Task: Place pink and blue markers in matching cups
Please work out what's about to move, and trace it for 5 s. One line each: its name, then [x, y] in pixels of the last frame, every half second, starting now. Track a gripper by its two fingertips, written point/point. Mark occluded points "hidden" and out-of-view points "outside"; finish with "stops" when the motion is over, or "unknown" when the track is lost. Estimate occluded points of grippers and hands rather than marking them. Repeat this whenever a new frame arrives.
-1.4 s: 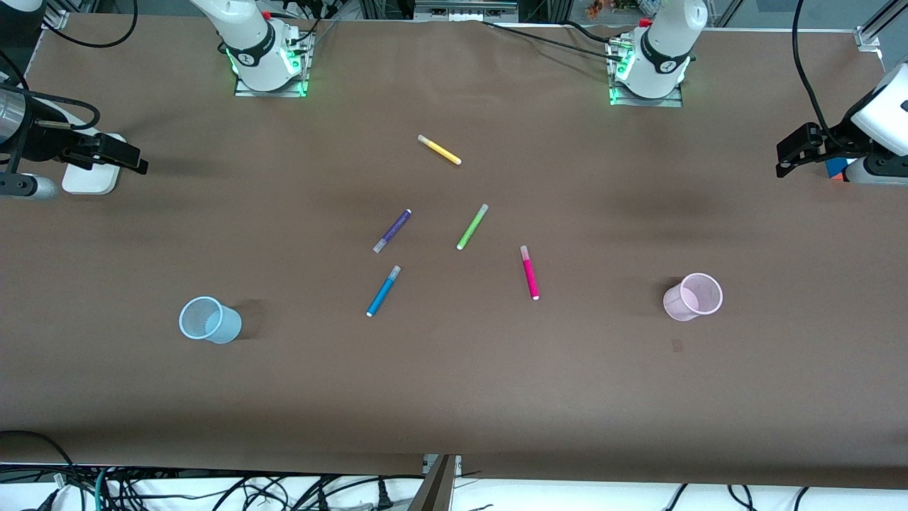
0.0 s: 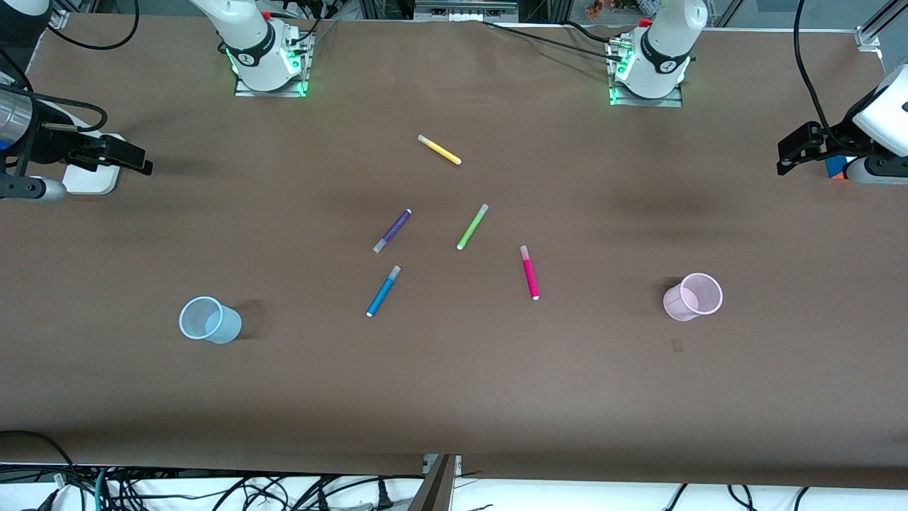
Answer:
blue marker: [383, 291] [383, 291] [383, 291] [383, 291] [383, 291] [383, 291] [383, 291] [383, 291] [384, 292] [374, 290] [310, 270]
robot's left gripper: [779, 171]/[839, 174] [779, 171]/[839, 174] [779, 170]/[839, 173] [777, 170]/[838, 173] [777, 170]/[838, 173] [777, 170]/[838, 173] [775, 170]/[835, 173] [775, 170]/[835, 173] [728, 152]/[784, 160] [658, 178]/[707, 185] [589, 224]/[633, 224]
robot's right gripper: [97, 167]/[147, 170] [110, 175]/[159, 178] [157, 211]/[204, 214] [228, 249]/[272, 256] [287, 276]/[326, 286] [329, 281]/[364, 293] [350, 286]/[384, 299] [367, 292]/[400, 303] [373, 300]/[389, 305] [371, 302]/[378, 304] [310, 284]/[318, 286]

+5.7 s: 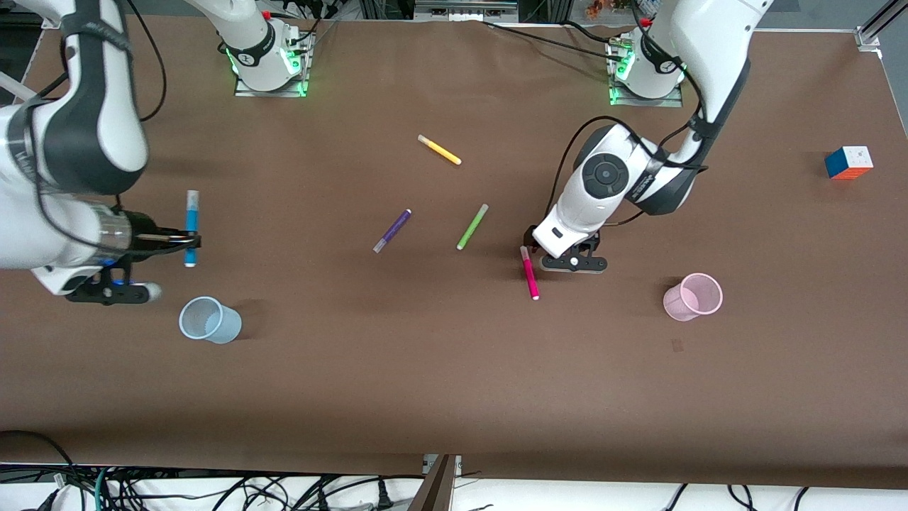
blue marker: [191, 229] [190, 251] [194, 283] [201, 302] [207, 308] [210, 320] stops
pink marker: [529, 273] [529, 273] [529, 273] [531, 273] [532, 273] [554, 269] [593, 263] [650, 264] [701, 275] [707, 291] [703, 293]
robot's left gripper: [533, 249]/[571, 251] [513, 249]/[549, 251] [512, 249]/[545, 252] [520, 251]/[535, 252] [526, 252]/[534, 253] [553, 245]/[560, 246] [596, 240]/[604, 243] [669, 236]/[676, 240] [733, 245]/[739, 251] [748, 259]/[753, 267] [734, 248]/[756, 280]
robot's right gripper: [186, 242]/[195, 242] [189, 261]/[194, 263] [192, 296]/[196, 298] [199, 312]/[202, 315] [206, 317]/[208, 321] [200, 314]/[207, 326] [188, 306]/[198, 321] [115, 238]/[146, 248] [74, 173]/[124, 179] [85, 167]/[138, 174] [89, 167]/[143, 173]

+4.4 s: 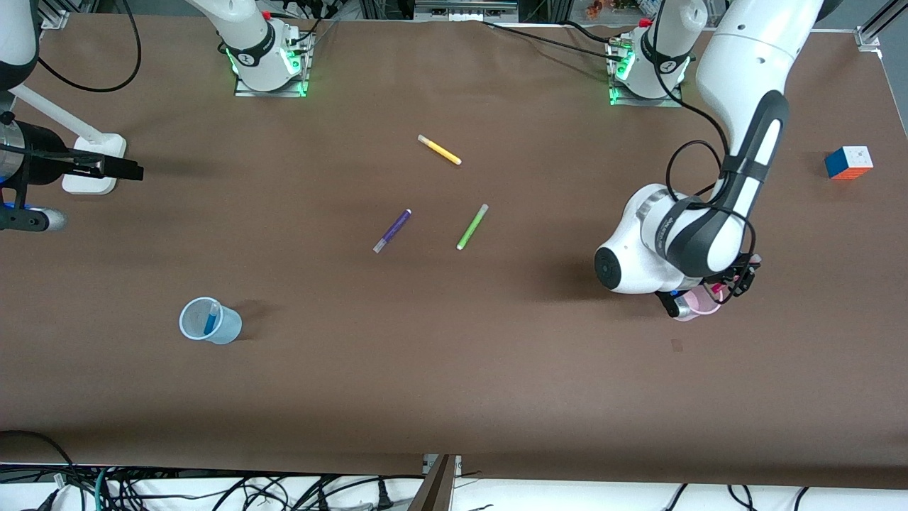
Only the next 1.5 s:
robot's left gripper: [751, 258]/[756, 265] [737, 251]/[755, 277] [713, 240]/[748, 271] [728, 228]/[771, 251]

